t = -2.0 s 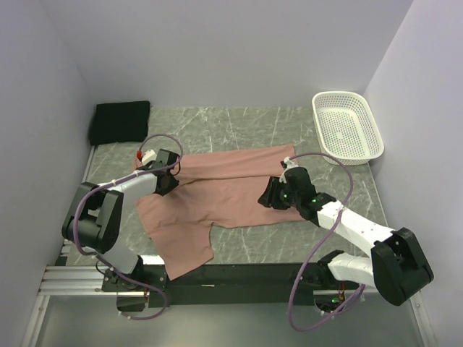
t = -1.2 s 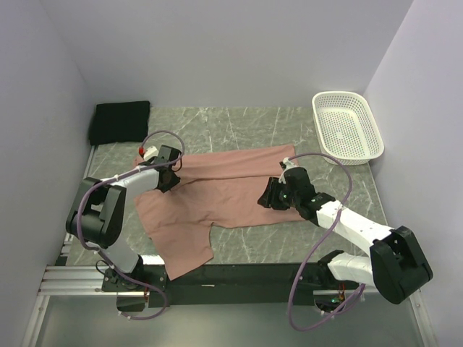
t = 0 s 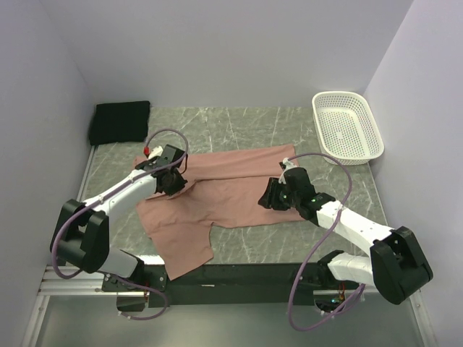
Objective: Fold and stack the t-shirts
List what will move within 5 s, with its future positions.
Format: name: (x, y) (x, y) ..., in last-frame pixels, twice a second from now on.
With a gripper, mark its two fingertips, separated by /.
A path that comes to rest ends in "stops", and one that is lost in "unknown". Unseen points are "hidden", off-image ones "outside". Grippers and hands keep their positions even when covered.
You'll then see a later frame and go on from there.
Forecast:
robot's left gripper: (180, 189)/(180, 189) (186, 198)/(190, 195) (148, 202)/(160, 188) (138, 209)/(153, 192) (144, 209)/(161, 195) (147, 210)/(163, 197) (146, 204)/(163, 192) (149, 202)/(165, 192) (154, 200)/(163, 192) (154, 209)/(163, 200) (149, 206)/(159, 197)
robot's right gripper: (259, 202)/(266, 202) (257, 203)/(264, 204) (221, 196)/(227, 197) (193, 199)/(199, 202) (183, 199)/(188, 201) (185, 200)/(185, 200) stops

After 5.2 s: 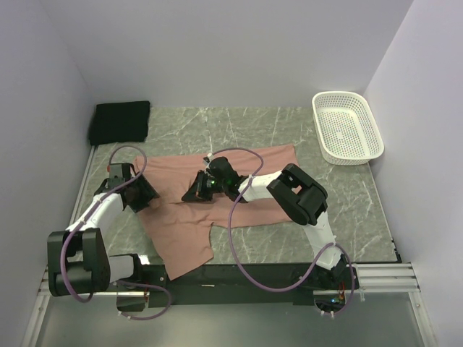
robot's left gripper: (148, 204)/(159, 196) (151, 205)/(160, 198) (154, 205)/(158, 202) (154, 197)/(154, 197) (150, 208)/(156, 203) (143, 210)/(155, 198) (147, 176)/(152, 171) (141, 175)/(146, 170) (137, 176)/(145, 167) (168, 157)/(175, 153) (217, 155)/(221, 153)
robot's right gripper: (182, 199)/(182, 199) (182, 199)/(182, 199) (182, 198)/(182, 198) (185, 197)/(185, 197) (190, 198)/(190, 198) (197, 196)/(203, 197) (260, 156)/(264, 158) (280, 166)/(284, 168) (289, 165)/(293, 168) (261, 151)/(265, 152) (241, 164)/(243, 165)

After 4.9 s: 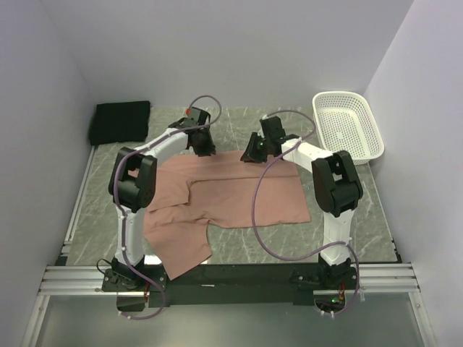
robot's left gripper: (211, 154)/(215, 153) (226, 155)/(229, 154) (228, 150)/(231, 149) (216, 145)/(225, 142) (164, 157)/(173, 152) (146, 164)/(155, 158) (145, 158)/(157, 147) (125, 177)/(141, 162) (131, 220)/(144, 207) (132, 222)/(142, 212) (138, 217)/(139, 216)
robot's right gripper: (242, 159)/(244, 160) (237, 167)/(239, 168) (236, 170)/(238, 171) (251, 157)/(255, 160) (273, 149)/(277, 152) (273, 149)/(276, 153) (278, 139)/(282, 143) (279, 148)/(286, 153) (278, 199)/(287, 202) (283, 204)/(292, 207) (294, 206)/(304, 210)

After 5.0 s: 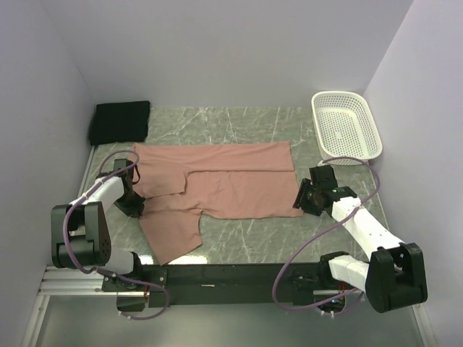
pink t-shirt: (208, 190) (208, 190) (208, 190) (208, 190) (209, 192) (211, 194) (211, 192) (211, 186) (212, 182) stops
robot's left gripper: (138, 217)/(139, 216) (139, 216)/(139, 216) (139, 216)/(139, 216) (139, 216)/(139, 216) (138, 217)/(138, 217) (136, 219)/(136, 219) (133, 213)/(133, 213) (134, 200)/(134, 200) (136, 190)/(136, 190) (136, 182)/(136, 182) (134, 185)/(140, 179)
robot's right gripper: (294, 206)/(304, 210) (296, 213)/(307, 218) (296, 212)/(306, 218) (297, 212)/(305, 217) (305, 214)/(305, 214) (313, 218)/(313, 218) (314, 206)/(314, 206) (312, 193)/(312, 193) (309, 181)/(309, 181) (308, 181)/(308, 181) (305, 180)/(308, 181)

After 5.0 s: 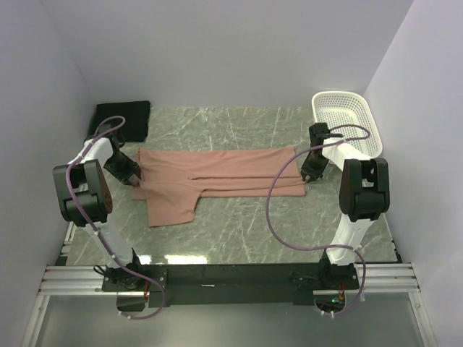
robot's left gripper: (134, 185)/(140, 179) (134, 185)/(148, 174) (164, 215)/(177, 209) (176, 222)/(182, 220) (175, 210)/(175, 210) (178, 163)/(178, 163) (177, 155)/(178, 155) (156, 152)/(171, 147) (142, 185)/(147, 182) (133, 198)/(138, 195) (132, 199)/(138, 195)
robot's right gripper: (305, 180)/(308, 181) (295, 169)/(307, 174) (288, 191)/(302, 196) (287, 197)/(301, 202) (287, 199)/(301, 203) (289, 199)/(303, 203) (289, 197)/(303, 201) (281, 187)/(290, 190) (267, 187)/(272, 188) (263, 180)/(267, 182) (274, 152)/(279, 155)

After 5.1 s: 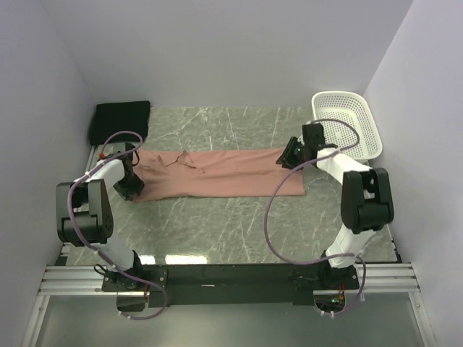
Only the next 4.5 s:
robot's left gripper: (130, 199)/(138, 193) (134, 189)/(141, 183) (133, 198)/(136, 195) (127, 197)/(138, 184) (161, 184)/(172, 177) (165, 195)/(176, 187) (169, 159)/(179, 152) (171, 166)/(180, 160) (177, 166)/(180, 164) (184, 170)/(186, 169)
robot's right gripper: (277, 162)/(282, 165) (291, 180)/(295, 185) (301, 186)/(305, 190) (298, 186)/(303, 190) (263, 186)/(270, 187) (259, 192)/(265, 193) (263, 189)/(270, 190) (266, 196)/(272, 197) stops

